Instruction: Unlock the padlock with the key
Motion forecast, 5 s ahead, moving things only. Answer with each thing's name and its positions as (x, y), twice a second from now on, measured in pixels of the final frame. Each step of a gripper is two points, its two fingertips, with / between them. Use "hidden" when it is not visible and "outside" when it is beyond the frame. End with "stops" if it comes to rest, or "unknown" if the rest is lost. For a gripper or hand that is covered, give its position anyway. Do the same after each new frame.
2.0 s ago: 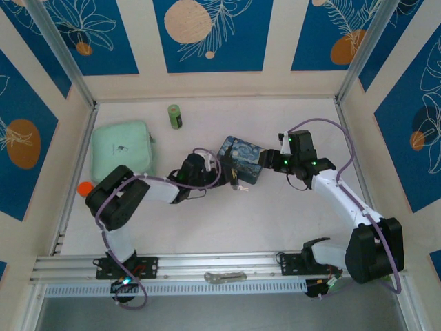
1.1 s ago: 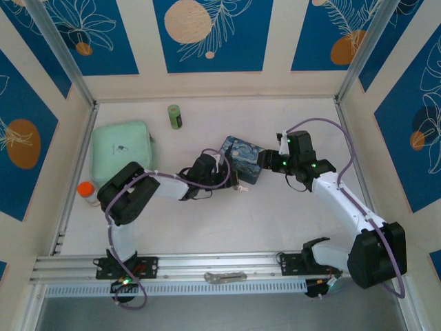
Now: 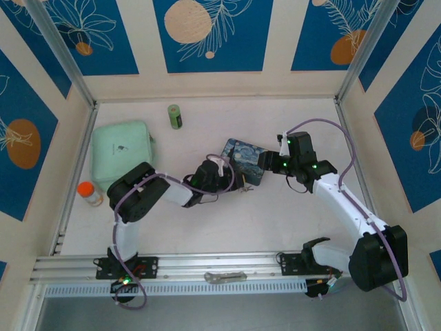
small black padlock: (240, 183) (240, 183) (240, 183) (240, 182) (240, 181) (237, 179) (235, 177) (236, 176) (236, 174) (237, 177) (236, 179)
small silver keys on ring: (246, 190) (246, 190) (245, 190) (244, 189) (243, 188) (239, 186) (237, 184) (239, 183) (241, 182) (242, 185) (240, 186)
robot's left gripper: (238, 182)/(244, 181) (239, 185)/(242, 185) (243, 185)/(243, 185) (242, 183)/(242, 183) (242, 179)/(242, 179) (240, 177)/(240, 177) (238, 172)/(238, 172) (237, 175)/(237, 175) (237, 175)/(237, 175) (237, 179)/(237, 179) (236, 181)/(236, 181)
robot's right gripper: (261, 160)/(274, 162) (259, 162)/(271, 163) (243, 179)/(252, 177) (243, 197)/(250, 194) (247, 190)/(254, 185) (246, 183)/(252, 178) (246, 176)/(246, 176) (245, 181)/(245, 180) (245, 182)/(245, 182) (241, 183)/(247, 180) (240, 185)/(245, 179)

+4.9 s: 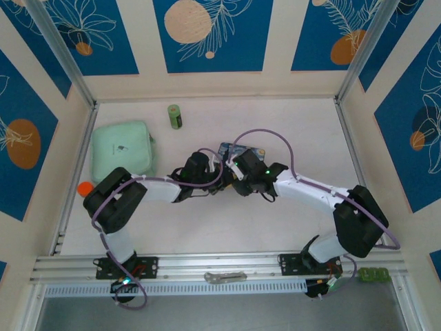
robot's left gripper: (237, 181)/(237, 181) (236, 182)/(236, 182) (237, 180)/(237, 180) (236, 179)/(236, 179) (238, 179)/(238, 179) (238, 178)/(238, 178) (238, 176)/(238, 176) (241, 179)/(241, 179) (236, 182)/(237, 181) (229, 175)/(232, 171) (226, 179)/(230, 174)
robot's right gripper: (240, 184)/(246, 179) (239, 188)/(246, 181) (239, 188)/(246, 182) (238, 184)/(244, 178) (242, 190)/(251, 182) (243, 184)/(248, 180) (243, 183)/(244, 182) (246, 176)/(247, 176) (244, 181)/(245, 181) (237, 194)/(238, 194) (239, 188)/(240, 187)

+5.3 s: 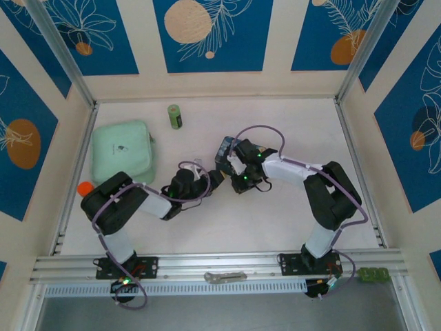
blue Starry Night tin box: (240, 159) (239, 159) (239, 159) (240, 159) (243, 159) (245, 159) (248, 158) (250, 158) stops
small black padlock: (232, 177) (233, 179) (234, 180) (234, 181) (239, 181) (245, 181) (248, 180) stops
small silver keys on ring: (235, 185) (235, 187) (234, 188) (234, 188) (241, 188) (247, 187) (251, 186) (254, 185) stops
robot's left gripper: (220, 181)/(225, 176) (217, 181)/(222, 175) (224, 176)/(231, 172) (230, 180)/(237, 178) (240, 182)/(245, 181) (244, 180)/(249, 179) (250, 179)/(251, 178) (249, 179)/(249, 179) stops
robot's right gripper: (238, 189)/(239, 188) (232, 186)/(249, 178) (244, 169)/(262, 169) (248, 167)/(265, 169) (248, 166)/(264, 169) (250, 169)/(265, 171) (250, 169)/(266, 171) (254, 181)/(263, 185) (253, 180)/(258, 185) (254, 184)/(258, 189) (253, 181)/(256, 183)

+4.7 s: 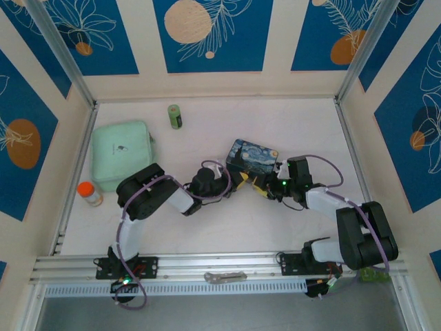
blue Starry Night tin box: (252, 159) (251, 159) (250, 159) (248, 158) (244, 156) (246, 158) (244, 165) (243, 168) (241, 169) (241, 168) (244, 166)
small black padlock: (249, 177) (249, 177) (248, 176) (247, 173) (248, 173) (250, 175) (248, 184) (244, 189) (241, 191) (241, 190) (243, 188)
small silver keys on ring: (255, 183) (256, 182) (256, 181) (255, 178) (256, 176) (256, 180) (252, 188) (247, 195) stops
robot's left gripper: (245, 177)/(245, 177) (246, 178)/(246, 178) (246, 176)/(246, 176) (247, 173)/(247, 173) (247, 173)/(247, 173) (248, 175)/(248, 175) (246, 180)/(246, 180) (240, 189)/(240, 189) (223, 189)/(233, 187) (218, 180)/(227, 176) (221, 183)/(229, 179)
robot's right gripper: (253, 184)/(257, 188) (252, 181)/(254, 183) (255, 180)/(255, 180) (254, 176)/(254, 177) (256, 172)/(256, 173) (267, 161)/(265, 172) (264, 166)/(268, 175) (255, 175)/(263, 181) (249, 175)/(258, 178) (240, 189)/(249, 187) (243, 188)/(252, 186)

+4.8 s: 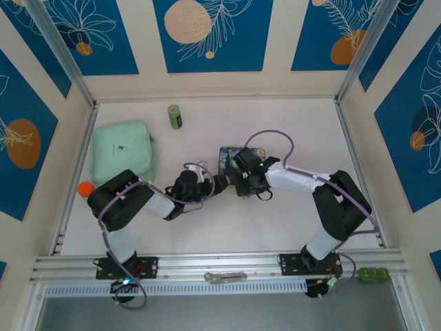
blue Starry Night tin box: (242, 167) (247, 163) (250, 162) stops
small black padlock: (241, 190) (246, 186) (247, 184) (246, 183) (246, 184) (247, 184) (249, 185) (253, 180) (252, 179) (249, 179) (247, 179)
small silver keys on ring: (245, 196) (249, 193) (250, 191) (250, 191) (251, 191) (252, 191) (253, 192) (255, 189) (254, 188) stops
robot's left gripper: (221, 185)/(229, 180) (219, 183)/(226, 179) (217, 181)/(224, 177) (219, 179)/(227, 175) (239, 186)/(247, 185) (246, 183)/(253, 183) (249, 184)/(251, 184) (255, 178)/(255, 178) (252, 179)/(252, 179) stops
robot's right gripper: (243, 190)/(252, 188) (246, 187)/(248, 187) (251, 187)/(256, 185) (246, 171)/(260, 172) (259, 173)/(270, 178) (259, 173)/(269, 178) (260, 172)/(269, 178) (260, 176)/(268, 181) (256, 179)/(264, 181) (255, 189)/(263, 187) (251, 190)/(258, 186)

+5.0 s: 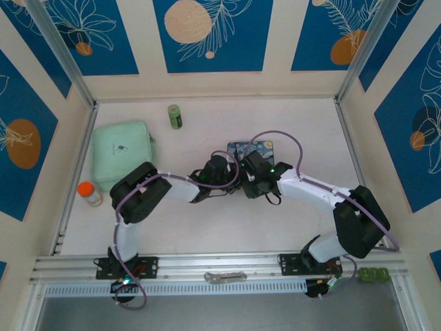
small silver keys on ring: (250, 188) (249, 187) (247, 186) (247, 186) (247, 187) (245, 190) (243, 192) (241, 191) (240, 191) stops
robot's left gripper: (251, 178)/(251, 178) (250, 176)/(250, 175) (248, 175)/(248, 175) (246, 175)/(246, 174) (245, 178)/(245, 178) (245, 183)/(245, 183) (244, 184)/(245, 183) (243, 180)/(243, 180) stops
robot's right gripper: (251, 190)/(258, 186) (252, 185)/(256, 183) (252, 184)/(252, 184) (249, 184)/(249, 184) (249, 177)/(249, 178) (242, 186)/(249, 185) (244, 194)/(251, 190) (244, 187)/(247, 185) (245, 184)/(245, 184) (244, 184)/(244, 184) (242, 186)/(242, 186)

